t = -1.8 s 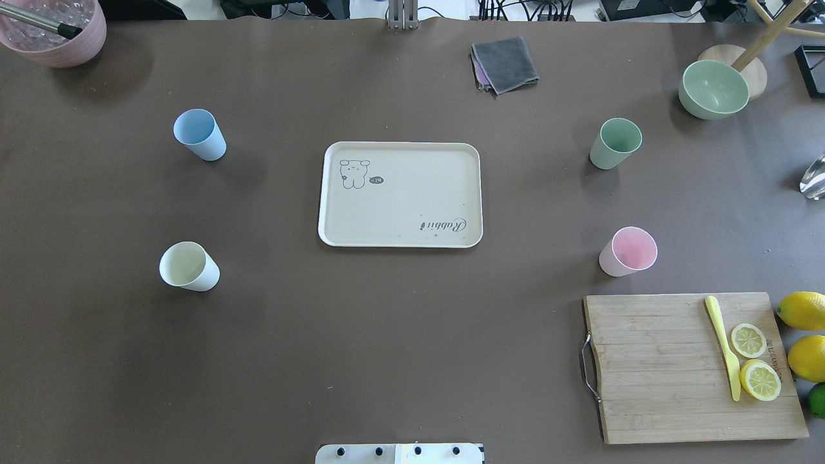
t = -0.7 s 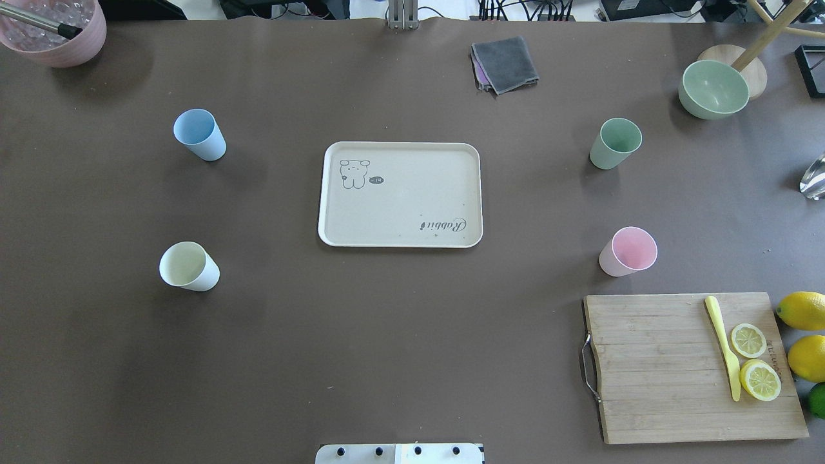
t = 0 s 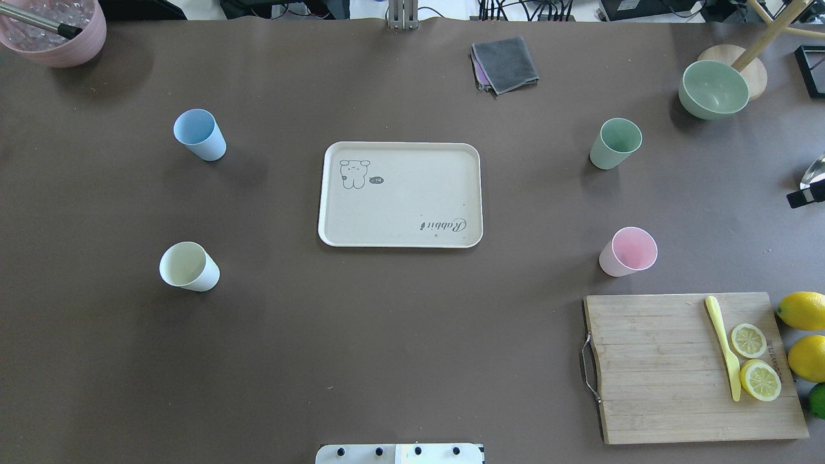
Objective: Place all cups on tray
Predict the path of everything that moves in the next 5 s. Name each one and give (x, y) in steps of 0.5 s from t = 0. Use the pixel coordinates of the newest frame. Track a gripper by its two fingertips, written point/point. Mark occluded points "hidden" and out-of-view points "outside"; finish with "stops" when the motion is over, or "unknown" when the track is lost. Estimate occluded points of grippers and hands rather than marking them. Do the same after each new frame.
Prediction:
cream cup: (190, 266) (190, 266) (190, 266) (190, 266) (190, 266) (190, 266) (202, 268) (281, 231) (328, 203) (351, 190) (351, 191)
pink cup: (628, 251) (628, 251) (628, 251) (628, 251) (628, 252) (621, 254) (598, 227) (539, 199) (490, 202) (463, 203) (464, 201)
robot's left gripper: outside (34, 212)/(80, 207) (96, 223)/(141, 216) (124, 240)/(170, 235) (139, 260)/(183, 258) (150, 265)/(181, 263) (181, 269)/(183, 269) (259, 231)/(260, 231) (322, 195)/(324, 195) (316, 182)/(337, 179) (234, 143)/(281, 141)
robot's right gripper: (794, 202)/outside (683, 225)/(728, 217) (639, 239)/(681, 232) (638, 243)/(674, 237) (644, 249)/(657, 246) (643, 250)/(644, 250) (619, 226)/(620, 226) (559, 197)/(561, 197) (500, 196)/(501, 196) (480, 192)/(499, 193) (543, 138)/(587, 142)

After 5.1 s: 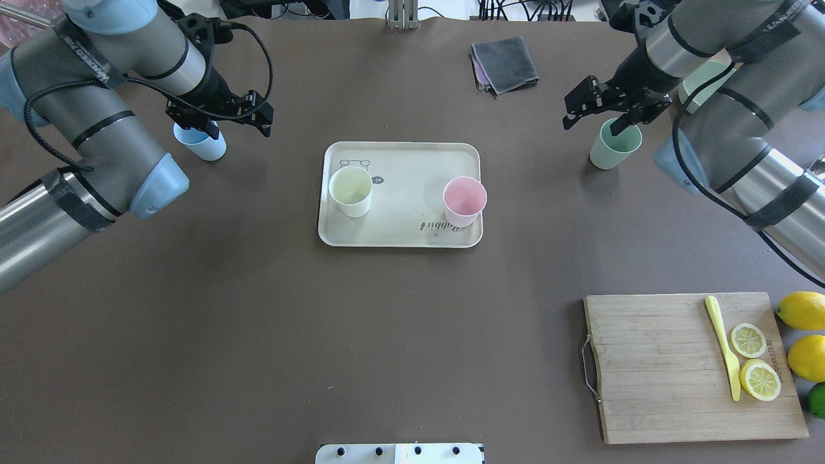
green cup: (616, 143) (616, 143) (616, 143) (619, 144) (578, 130) (537, 115) (493, 126) (472, 145) (470, 156) stops
blue cup: (200, 134) (200, 134) (200, 134) (200, 134) (200, 134) (200, 134) (208, 130) (262, 109) (317, 131) (346, 146) (347, 148)
robot's left gripper: (223, 137)/(270, 134) (183, 109)/(230, 108) (172, 106)/(219, 107) (169, 107)/(215, 109) (148, 100)/(192, 104) (158, 121)/(195, 126) (194, 133)/(197, 133) (252, 108)/(253, 108) (317, 131)/(318, 131) (329, 148)/(334, 148) (252, 114)/(296, 115)
robot's right gripper: (559, 131)/(603, 135) (622, 112)/(665, 115) (634, 128)/(674, 129) (636, 145)/(659, 145) (621, 138)/(623, 138) (566, 117)/(567, 118) (513, 130)/(515, 130) (491, 151)/(492, 151) (477, 159)/(489, 160) (496, 114)/(542, 126) (589, 104)/(635, 114)

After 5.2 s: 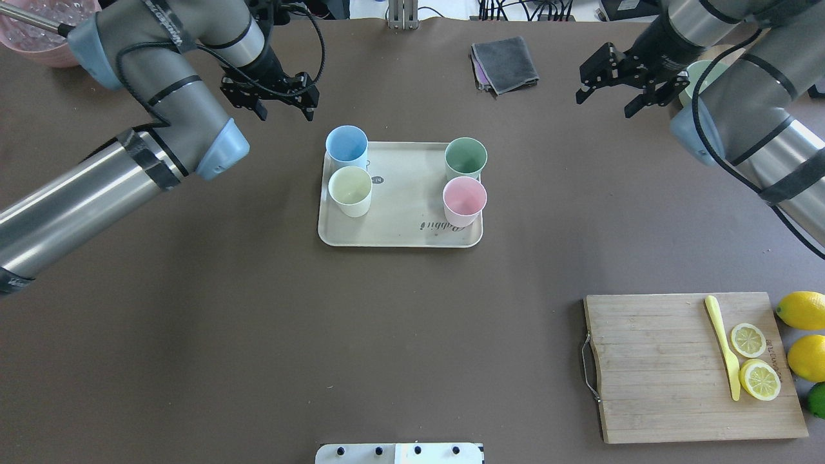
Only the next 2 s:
robot's left gripper: (193, 103)/(239, 107) (29, 95)/(78, 109) outside outside outside
robot's right gripper: (645, 108)/(690, 114) (771, 124)/(816, 123) outside outside outside

